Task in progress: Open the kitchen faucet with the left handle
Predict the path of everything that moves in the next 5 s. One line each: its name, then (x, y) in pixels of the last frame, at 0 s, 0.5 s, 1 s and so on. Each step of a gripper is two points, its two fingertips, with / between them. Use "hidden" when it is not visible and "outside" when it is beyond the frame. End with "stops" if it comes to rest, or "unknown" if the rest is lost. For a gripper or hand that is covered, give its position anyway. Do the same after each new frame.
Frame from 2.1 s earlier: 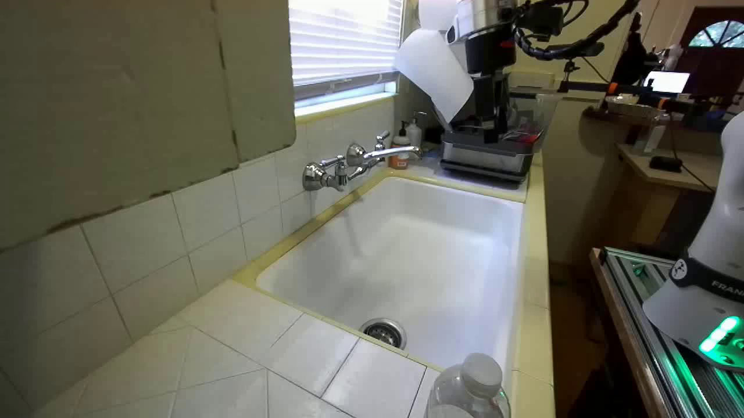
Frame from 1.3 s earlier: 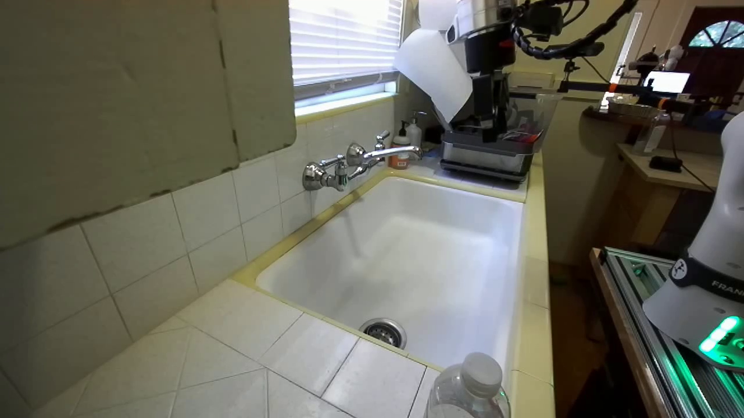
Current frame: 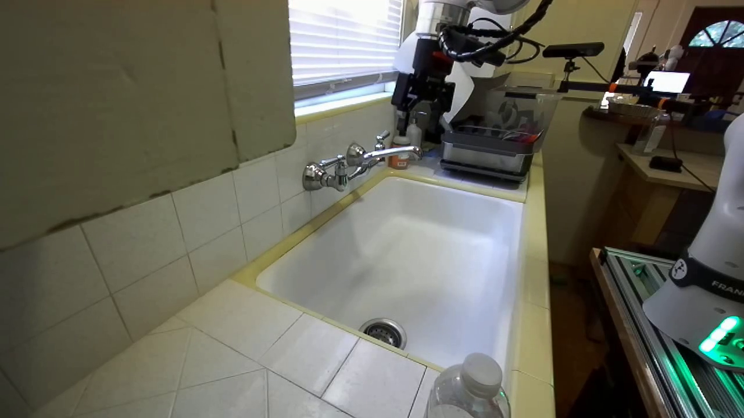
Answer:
gripper: (430, 132)/(403, 132) (417, 136)/(388, 134) (390, 143)/(358, 137) (375, 150)/(341, 144) (374, 150)/(340, 144) (374, 150)/(340, 144) (373, 151)/(338, 145) (369, 155)/(334, 148) (364, 161)/(328, 154) (353, 163)/(318, 155) (343, 169)/(316, 163)

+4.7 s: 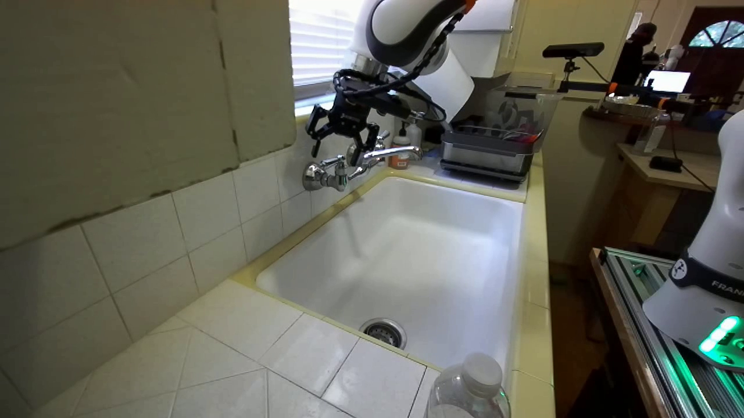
gripper: (351, 165)/(315, 157) (340, 169)/(319, 164) (340, 169)/(324, 166) (343, 170)/(331, 168) (344, 170)/(335, 168) (345, 170)/(337, 169) (346, 170)/(338, 169) (349, 174)/(326, 172) (355, 169)/(319, 166) (358, 158)/(322, 154) (379, 141)/(344, 139)

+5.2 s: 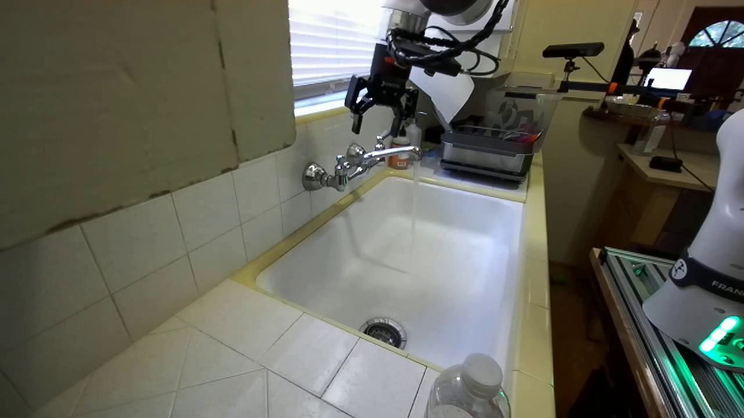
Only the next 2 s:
gripper: (392, 136)/(358, 133) (431, 123)/(402, 122) (455, 115)/(433, 119) stops

